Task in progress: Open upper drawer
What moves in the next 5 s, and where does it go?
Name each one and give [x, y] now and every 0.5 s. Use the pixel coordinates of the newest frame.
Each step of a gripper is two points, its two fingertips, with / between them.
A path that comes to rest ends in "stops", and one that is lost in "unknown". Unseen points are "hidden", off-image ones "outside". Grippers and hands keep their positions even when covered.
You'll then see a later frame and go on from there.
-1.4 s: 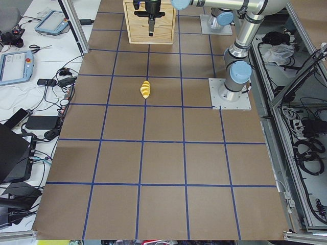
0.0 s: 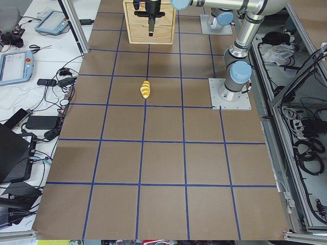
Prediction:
wooden drawer with black handle: [150, 14] [150, 14] [150, 14] [150, 14] [150, 14] [150, 15] [150, 17] [149, 25] [149, 30] stops
robot gripper: [151, 36]/[151, 33] [150, 36]/[150, 33] [149, 36]/[149, 32] [148, 30]/[148, 27] [147, 26]/[147, 23] [147, 28]/[146, 26] [146, 33]/[144, 31] [144, 44]/[142, 42] [144, 49]/[142, 47] [149, 46]/[148, 44] [153, 44]/[153, 40]

